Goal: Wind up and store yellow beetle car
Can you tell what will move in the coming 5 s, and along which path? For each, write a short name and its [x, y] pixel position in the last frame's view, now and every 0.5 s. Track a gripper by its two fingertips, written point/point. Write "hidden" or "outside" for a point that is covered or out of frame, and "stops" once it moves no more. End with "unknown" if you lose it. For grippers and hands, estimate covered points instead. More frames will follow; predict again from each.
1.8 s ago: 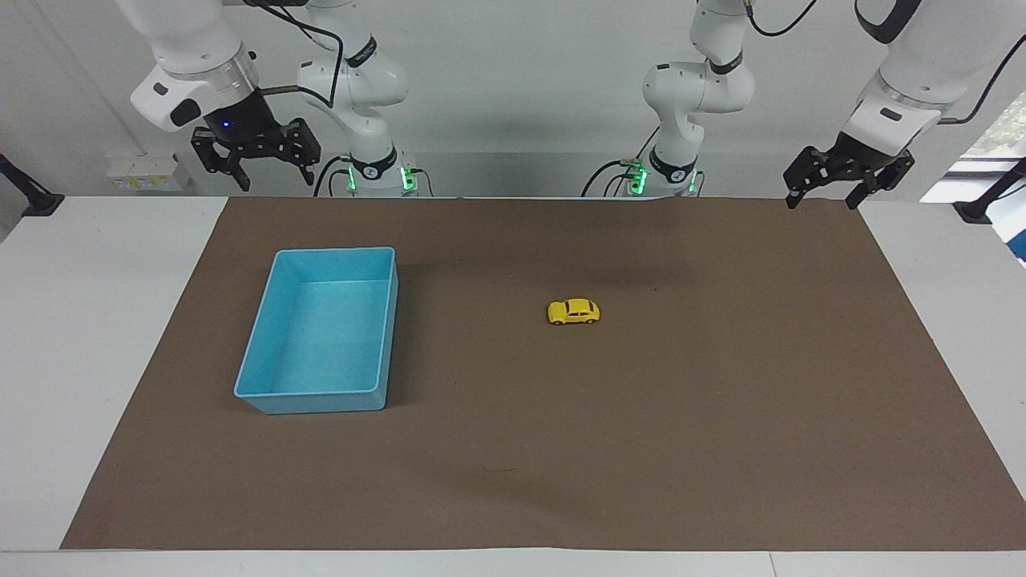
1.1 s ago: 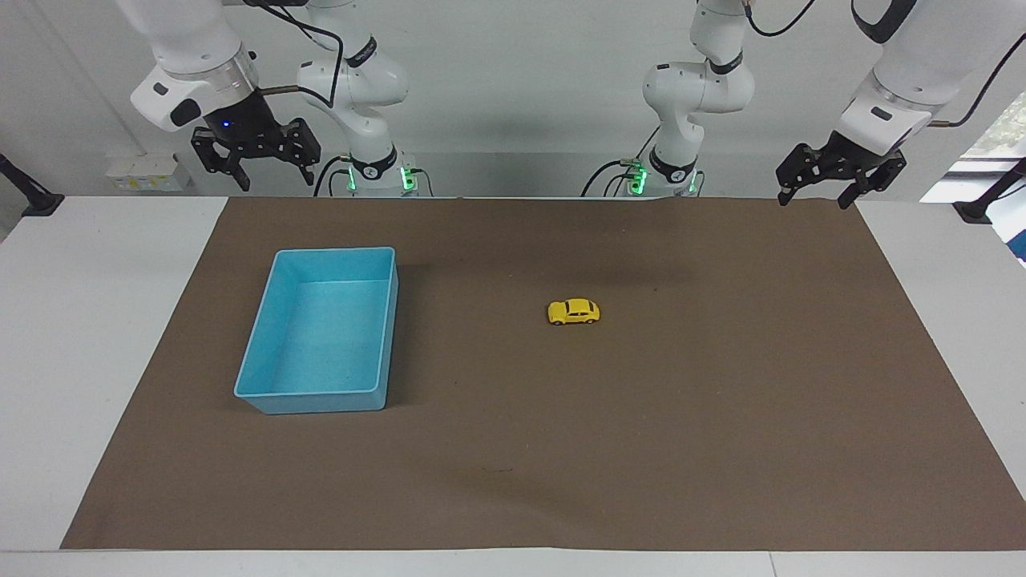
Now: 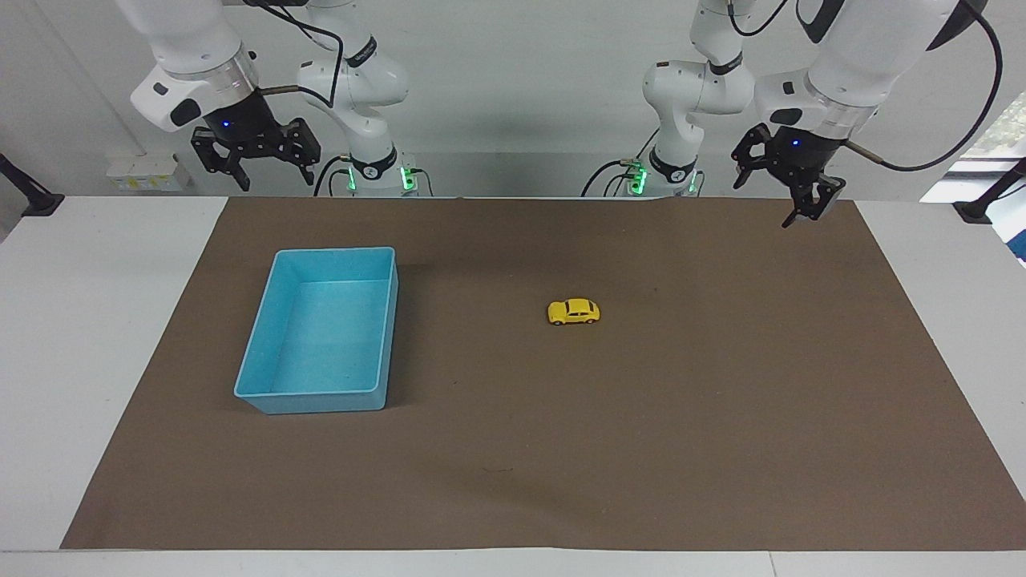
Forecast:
robot's left gripper: [741, 188]/[787, 223] [710, 234]/[742, 274] [664, 281]/[686, 320] [628, 301]/[644, 338] [580, 294]/[592, 329] [576, 291]/[586, 326] [570, 292]/[580, 325] [570, 294]/[579, 325] [570, 298]/[578, 323] [572, 303]/[577, 320] [578, 306]/[582, 322]

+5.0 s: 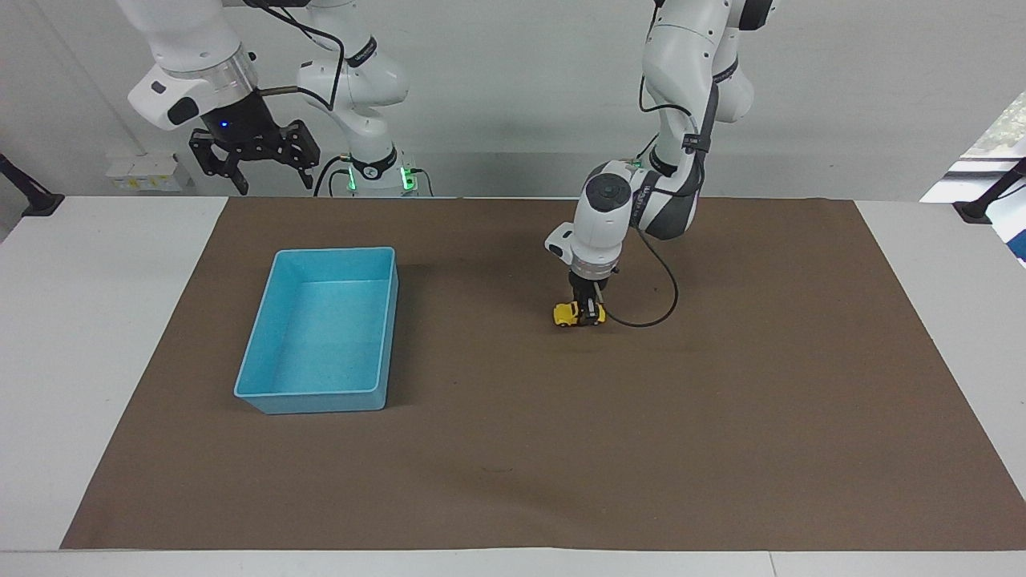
yellow beetle toy car: [580, 314] [597, 317] [619, 319] [635, 319] [654, 320] [672, 321] [667, 315] [570, 300] [451, 281] [423, 277] [422, 277]
robot's left gripper: [579, 306]/[582, 323] [595, 310]/[599, 327] [619, 311]/[622, 328] [635, 311]/[639, 328] [653, 312]/[657, 329] [676, 313]/[680, 330] [674, 309]/[678, 330] [674, 277]/[682, 317] [703, 285]/[740, 319] [741, 293]/[794, 308] [782, 265]/[838, 268]
robot's right gripper: [247, 189]/[307, 184] [247, 189]/[307, 184] [247, 189]/[307, 184] [247, 189]/[307, 184] [247, 189]/[307, 184] [247, 189]/[307, 184] [247, 189]/[307, 184] [247, 189]/[307, 184] [248, 189]/[308, 184] [254, 188]/[313, 182] [309, 200]/[362, 178]

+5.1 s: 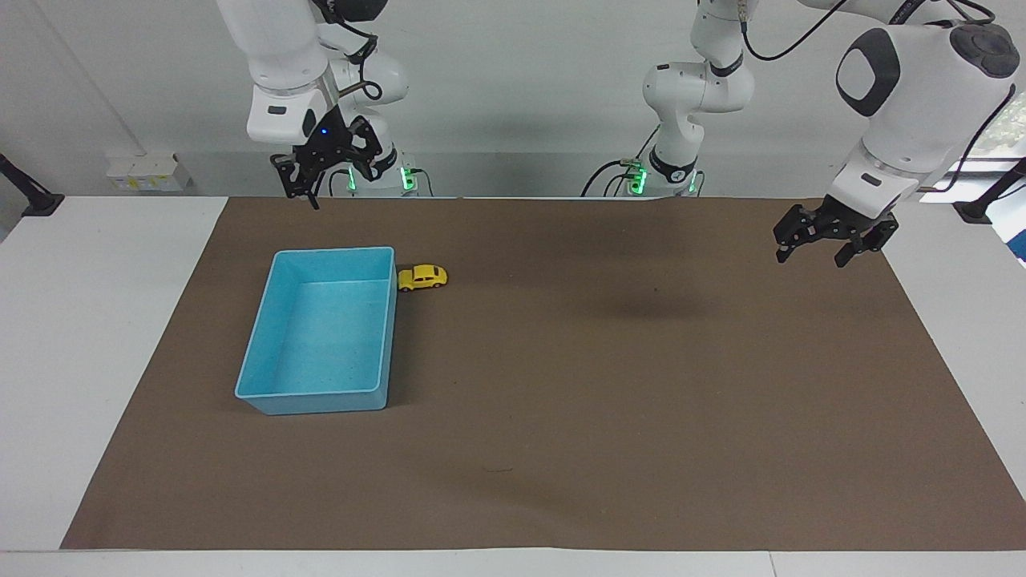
robot's left gripper: [784, 258]/[839, 260] [793, 234]/[849, 235] stops
robot's right gripper: [317, 205]/[367, 179] [357, 209]/[380, 171] [383, 207]/[394, 167] [382, 205]/[393, 166] [364, 201]/[377, 161] [381, 209]/[391, 169] [412, 218]/[419, 181] [418, 235]/[423, 199] [418, 252]/[419, 216] [421, 275]/[420, 240] [427, 280]/[425, 246]

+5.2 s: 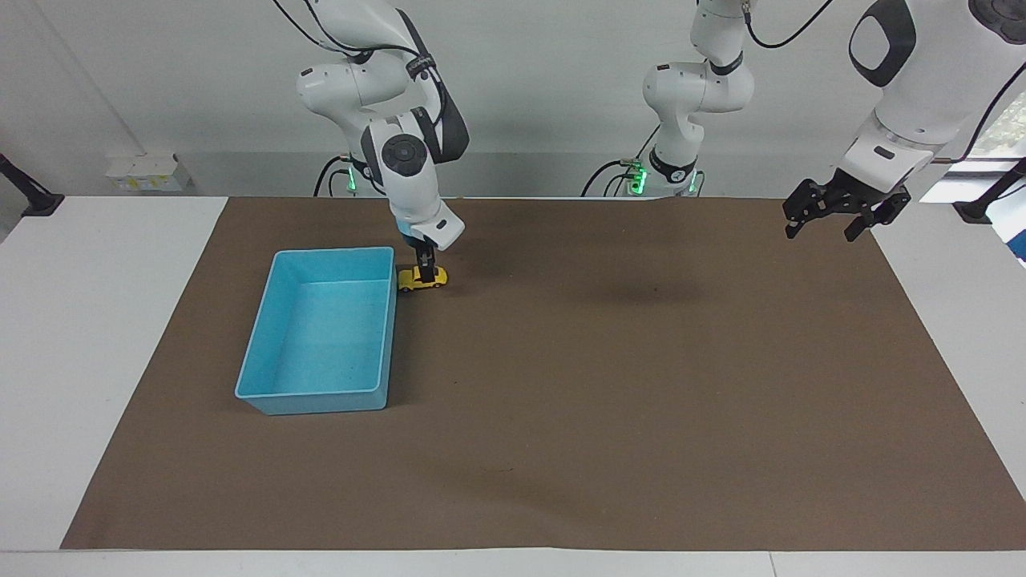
yellow beetle toy car: [422, 277] [422, 277] [422, 274] [427, 274] [434, 275] [410, 281] [360, 294] [328, 305] [329, 318] [336, 327] [339, 329]
robot's right gripper: [430, 280]/[427, 245] [429, 284]/[426, 251] [428, 284]/[425, 257] [430, 282]/[428, 265] [445, 284]/[445, 266] [416, 290]/[417, 271] [363, 303]/[367, 284] [330, 315]/[335, 296] [332, 329]/[338, 309] [338, 337]/[342, 318] [341, 339]/[345, 319]

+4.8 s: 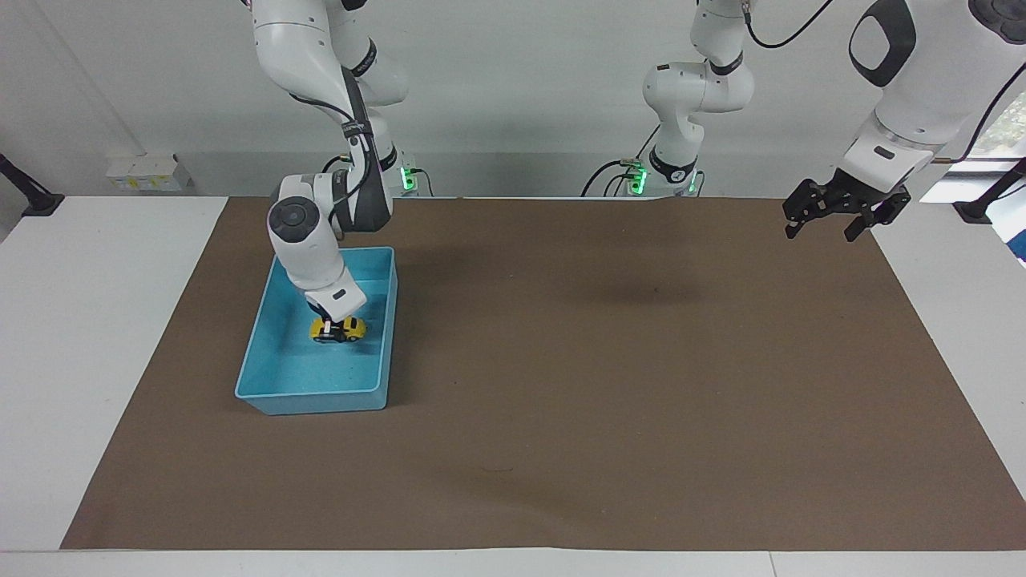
robot's right gripper: [341, 338]/[345, 319] [342, 340]/[346, 317] [338, 348]/[346, 310] [328, 353]/[337, 314] [324, 360]/[335, 322] [300, 355]/[320, 314] [297, 335]/[328, 295] [284, 271]/[331, 239] [285, 253]/[342, 238] [285, 234]/[338, 237] [279, 232]/[331, 240]

